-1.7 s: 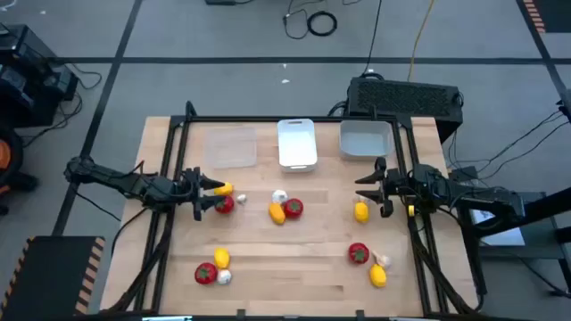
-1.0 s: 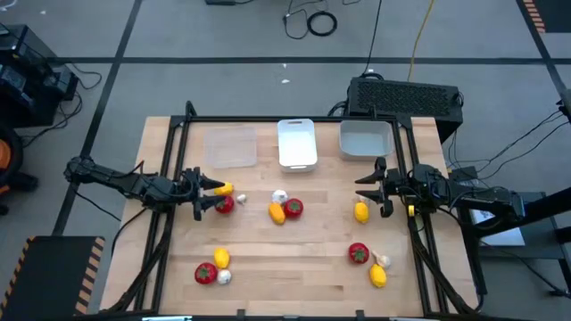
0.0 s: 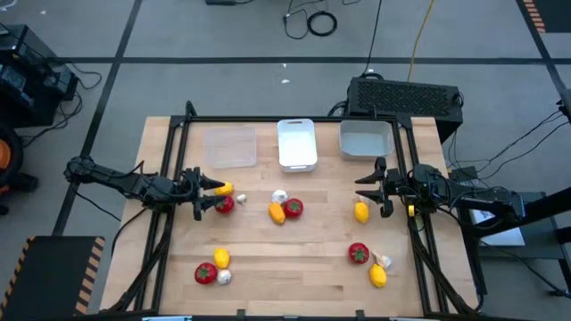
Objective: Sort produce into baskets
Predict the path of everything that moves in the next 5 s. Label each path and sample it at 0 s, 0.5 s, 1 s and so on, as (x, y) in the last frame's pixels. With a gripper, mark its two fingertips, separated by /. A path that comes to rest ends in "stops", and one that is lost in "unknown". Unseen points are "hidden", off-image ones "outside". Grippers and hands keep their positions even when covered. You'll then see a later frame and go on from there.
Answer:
robot's left gripper: (226, 186)/(227, 197) (226, 186)/(227, 197) (225, 184)/(227, 196) (215, 159)/(221, 167) (234, 164)/(238, 177) (243, 154)/(249, 169) (247, 148)/(253, 163) (253, 156)/(258, 171) (258, 152)/(264, 167) (233, 143)/(241, 156) (235, 164)/(237, 180)
robot's right gripper: (355, 191)/(354, 183) (355, 191)/(354, 183) (355, 191)/(354, 183) (357, 188)/(356, 180) (360, 179)/(359, 171) (339, 186)/(338, 175) (304, 201)/(303, 185) (287, 207)/(288, 190) (293, 212)/(291, 193) stops

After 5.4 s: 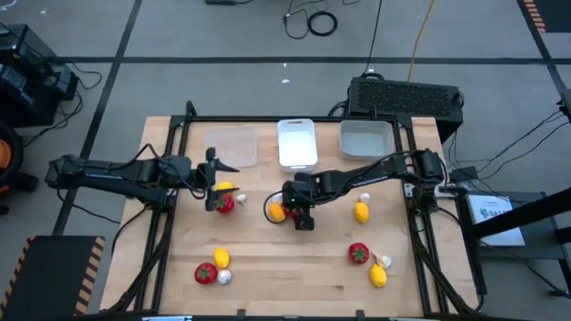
red tomato: (292, 209) (293, 210) (292, 210) (294, 207) (300, 198) (314, 171) hidden (353, 131) (361, 140) (366, 140) (360, 138)
robot's left gripper: (240, 172)/(240, 188) (241, 168)/(242, 183) (240, 167)/(242, 183) (240, 166)/(242, 182) (240, 165)/(242, 180) stops
robot's right gripper: (293, 218)/(293, 197) (288, 219)/(289, 198) (288, 221)/(289, 200) (290, 218)/(291, 201) (298, 207)/(300, 191) (316, 167)/(322, 150) (344, 131)/(354, 119) (346, 133)/(357, 121) (346, 137)/(358, 123) (344, 168)/(354, 152) (346, 214)/(354, 194)

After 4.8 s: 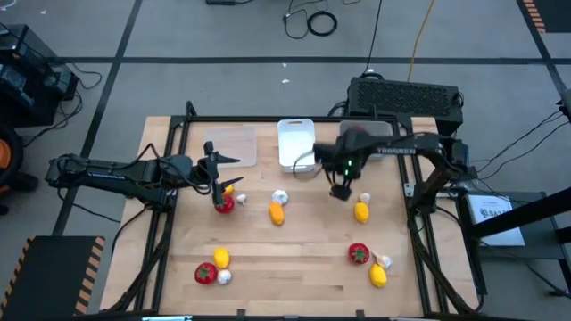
robot's left gripper: (241, 161)/(244, 177) (241, 161)/(244, 177) (223, 183)/(227, 195) (223, 183)/(228, 195) (213, 157)/(224, 167) stops
robot's right gripper: (345, 195)/(354, 177) (335, 236)/(343, 215) (285, 234)/(288, 210) (266, 239)/(266, 213) (236, 214)/(240, 191) (216, 214)/(219, 191) (216, 212)/(219, 190) (222, 212)/(224, 191) (224, 210)/(226, 193) (243, 203)/(243, 186) (292, 165)/(294, 148)

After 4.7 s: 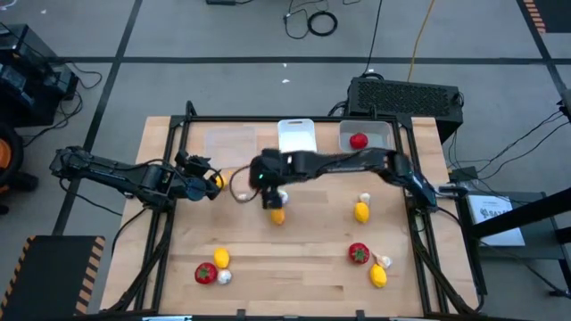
red tomato: hidden hidden hidden (375, 134) (374, 136) (366, 147) hidden (366, 147) stops
robot's left gripper: (211, 159)/(221, 170) (211, 159)/(221, 170) (211, 156)/(221, 166) (215, 152)/(226, 162) (222, 160)/(230, 173) (209, 146)/(220, 156) (225, 166)/(231, 179) stops
robot's right gripper: (261, 190)/(261, 172) (318, 152)/(322, 136) (360, 143)/(369, 130) (372, 143)/(382, 130) (372, 142)/(385, 127) (369, 140)/(384, 126) (351, 179)/(365, 163) (356, 241)/(368, 220) (359, 265)/(371, 243) (357, 271)/(369, 249) (358, 271)/(366, 247)

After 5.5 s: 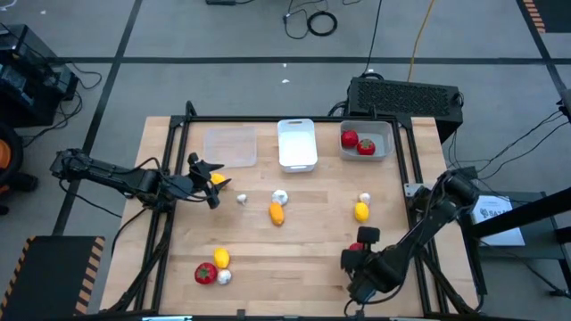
red tomato: (359, 252) hidden hidden hidden hidden hidden hidden (359, 125) (371, 129) (373, 134) (378, 139)
robot's left gripper: (225, 166)/(231, 179) (226, 170)/(233, 180) (231, 183)/(234, 195) stops
robot's right gripper: (356, 266)/(359, 242) (356, 264)/(360, 240) (360, 262)/(364, 240) (362, 261)/(367, 239) (356, 255)/(358, 239) (331, 222)/(331, 205) (339, 160)/(344, 146) (354, 135)/(366, 125) (366, 135)/(379, 128) (365, 134)/(382, 125) (347, 137)/(360, 128)

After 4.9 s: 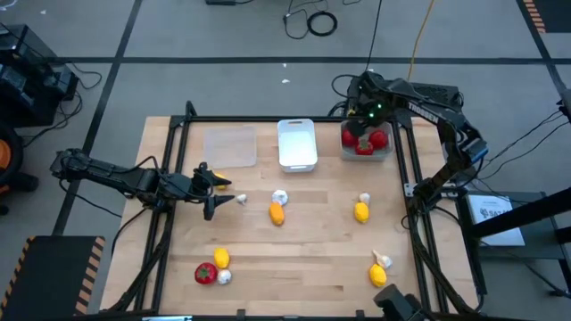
robot's left gripper: (232, 183)/(235, 196) (233, 183)/(235, 197) (233, 186)/(235, 200) (232, 181)/(235, 194) (224, 167)/(230, 179) (222, 165)/(229, 177) (220, 161)/(228, 173) (220, 160)/(228, 172) (214, 177)/(218, 191) (196, 221)/(198, 236) (182, 263)/(184, 278)
robot's right gripper: (353, 135)/(368, 127) (321, 154)/(331, 140) (283, 228)/(278, 204) (260, 265)/(254, 239) (214, 283)/(207, 259) (204, 279)/(199, 256) (206, 282)/(201, 259) (209, 281)/(204, 258) (208, 280)/(204, 257) (211, 278)/(206, 255) (212, 282)/(208, 259)

